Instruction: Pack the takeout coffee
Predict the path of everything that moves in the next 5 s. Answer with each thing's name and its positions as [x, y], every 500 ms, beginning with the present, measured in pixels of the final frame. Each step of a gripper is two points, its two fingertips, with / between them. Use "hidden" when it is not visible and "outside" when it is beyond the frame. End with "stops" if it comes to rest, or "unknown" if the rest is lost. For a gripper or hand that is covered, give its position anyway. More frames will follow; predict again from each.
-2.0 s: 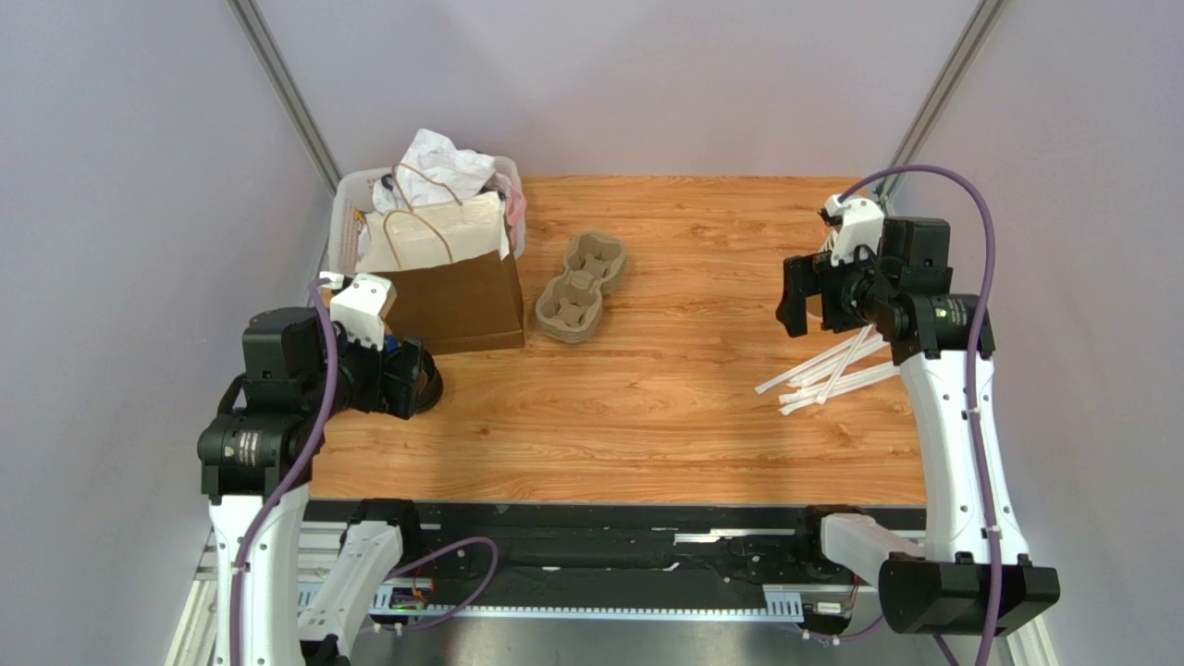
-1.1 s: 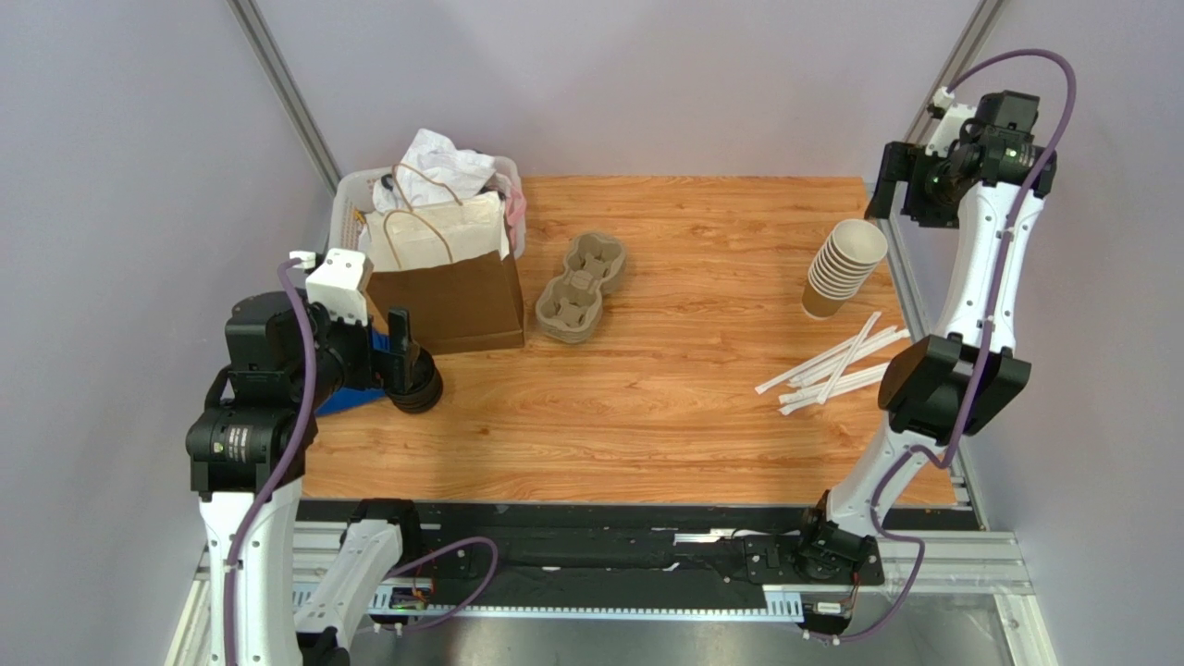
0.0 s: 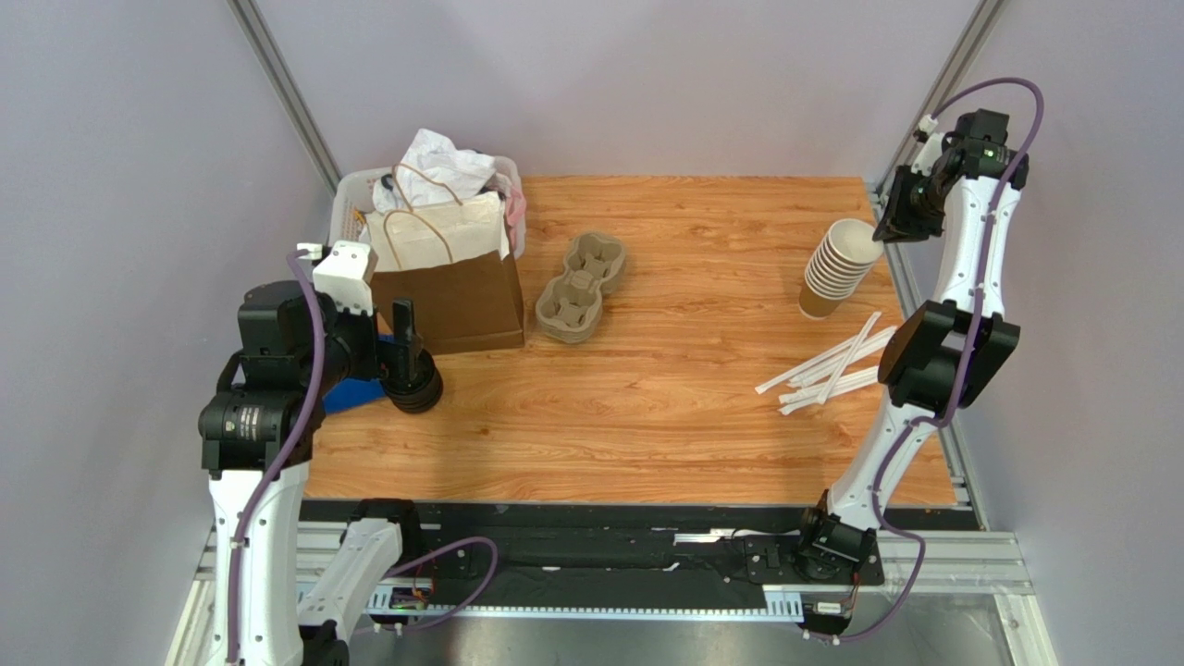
brown paper cup: [847, 252] [848, 250] [852, 246] [855, 240] [880, 239] [892, 232] [901, 222] [889, 204] [755, 251] [664, 369] [659, 377]
stack of paper cups: [838, 270] [839, 270] [843, 269] [852, 273] [871, 277] [879, 278] [885, 278] stops
robot's left gripper: [359, 330]/[420, 338] [361, 330]/[422, 339] [361, 330]/[422, 338] [362, 330]/[422, 338] [364, 329]/[424, 338] [368, 329]/[427, 336] [370, 326]/[429, 333] [371, 322]/[430, 331] [395, 354]/[445, 385] [404, 383]/[429, 405] [405, 369]/[425, 385]
robot's right gripper: [880, 238]/[887, 240] [887, 241]/[887, 241] [890, 240]/[890, 240] [889, 230]/[889, 230] [919, 230]/[919, 230] [930, 226]/[930, 226] [942, 219]/[942, 219] [939, 196]/[939, 196] [776, 243]/[776, 243] [684, 346]/[684, 346] [676, 357]/[676, 357]

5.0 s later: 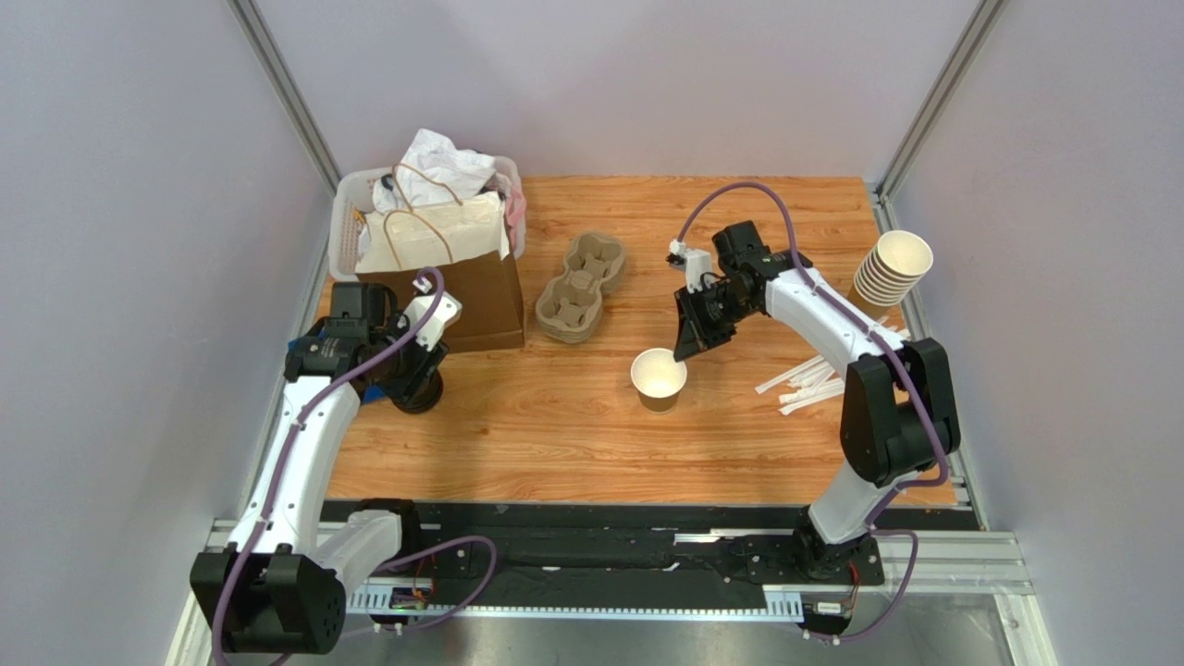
robot's left gripper: [404, 370]/[425, 387] [411, 366]/[431, 381] [417, 369]/[432, 381] [422, 375]/[431, 382] stops
robot's right gripper: [677, 357]/[677, 357] [669, 357]/[677, 354] [663, 353]/[681, 346] [661, 342]/[680, 335] stops

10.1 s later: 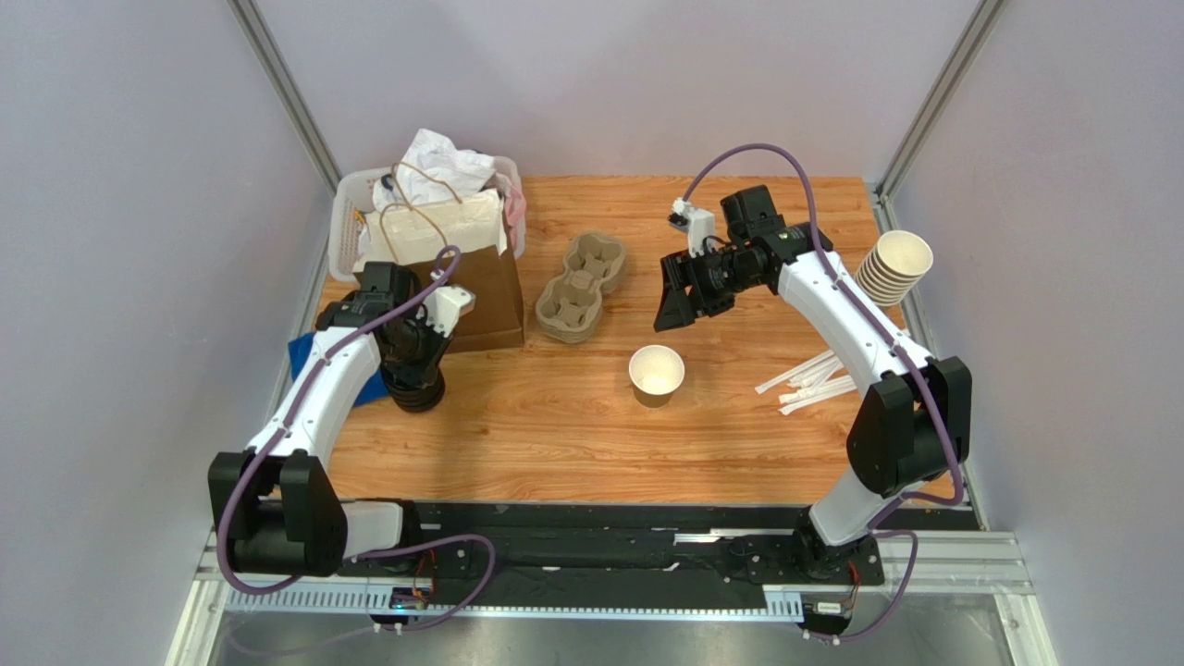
black cup lid: [411, 374] [412, 374] [409, 374] [406, 369] [470, 363] [565, 390] [594, 417] [613, 393] [662, 315] stops
robot's left gripper: [430, 378]/[433, 381] [433, 382]/[433, 382] [425, 381]/[425, 381] [424, 379]/[424, 379] [485, 391]/[485, 391] [566, 421]/[566, 421] [586, 440]/[586, 440] [593, 342]/[586, 386] [588, 241]/[605, 272] [648, 283]/[655, 297] [648, 297]/[651, 304]
robot's right gripper: [657, 327]/[681, 318] [657, 327]/[680, 318] [657, 327]/[680, 318] [657, 328]/[682, 318] [673, 328]/[696, 284] [627, 436]/[616, 367] [603, 430]/[592, 385] [612, 407]/[612, 401] [665, 327]/[667, 326] stops

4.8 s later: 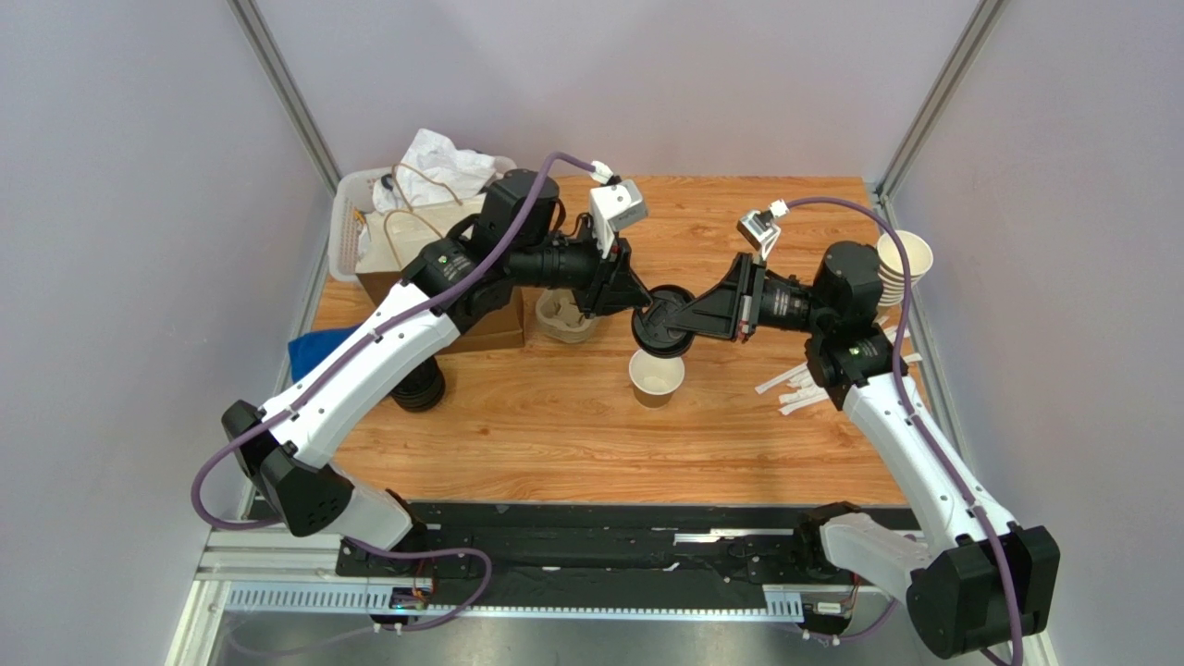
black cup lid: [662, 322] [664, 322] [652, 337] [649, 350] [652, 359] [655, 363] stops
robot's left gripper: [647, 293]/[651, 301] [651, 303]/[651, 303] [640, 318]/[640, 318] [644, 334]/[644, 334] [651, 341]/[651, 341] [652, 343]/[652, 343] [652, 350]/[652, 350] [653, 349]/[653, 349] [654, 349]/[654, 349] [653, 348]/[654, 349] [643, 342]/[650, 350]
robot's right gripper: [665, 319]/[665, 320] [665, 319]/[665, 320] [687, 308]/[700, 326] [721, 343]/[732, 350] [712, 355]/[720, 362] [701, 357]/[708, 365] [696, 360]/[702, 366] [688, 368]/[692, 372] [665, 370]/[667, 373] [657, 366]/[658, 368] [655, 363]/[656, 365]

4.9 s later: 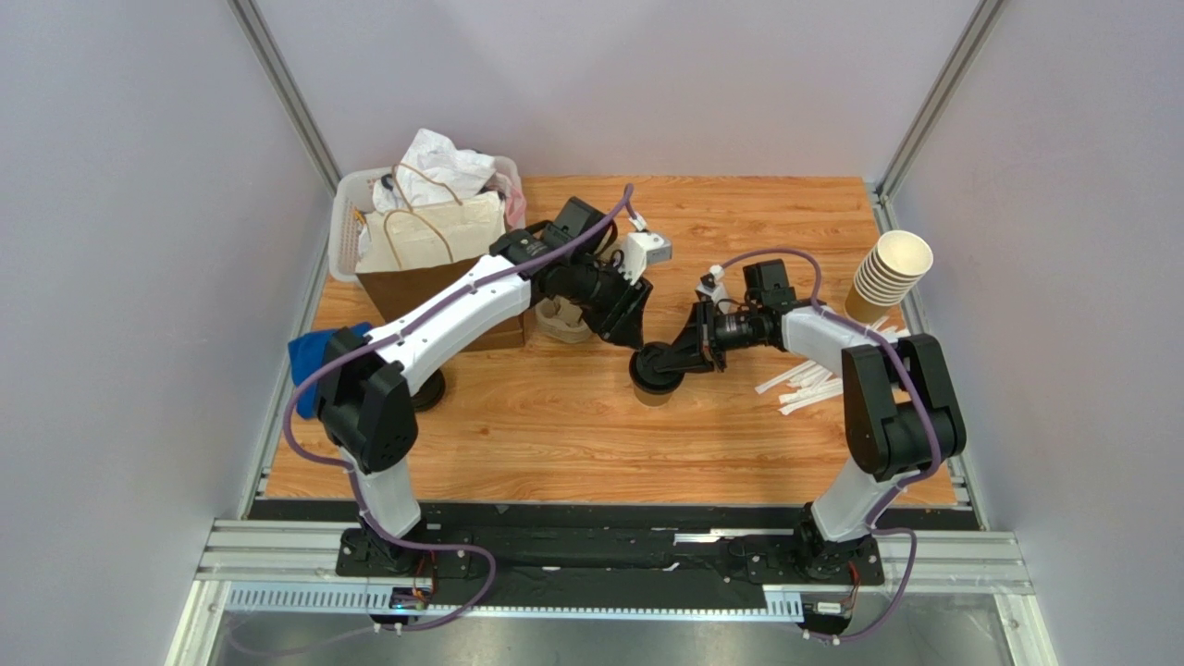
robot's left gripper: [636, 339]/[644, 349] [662, 366]/[664, 367] [657, 382]/[657, 382] [655, 389]/[655, 389] [646, 348]/[652, 352] [639, 333]/[645, 338] [658, 353]/[658, 353] [660, 361]/[660, 361] stops
robot's right gripper: [655, 365]/[656, 366] [656, 353]/[657, 354] [656, 366]/[656, 366] [657, 365]/[657, 365] [659, 335]/[661, 338] [678, 341]/[685, 344] [669, 349]/[673, 351] [666, 359]/[667, 359] stops

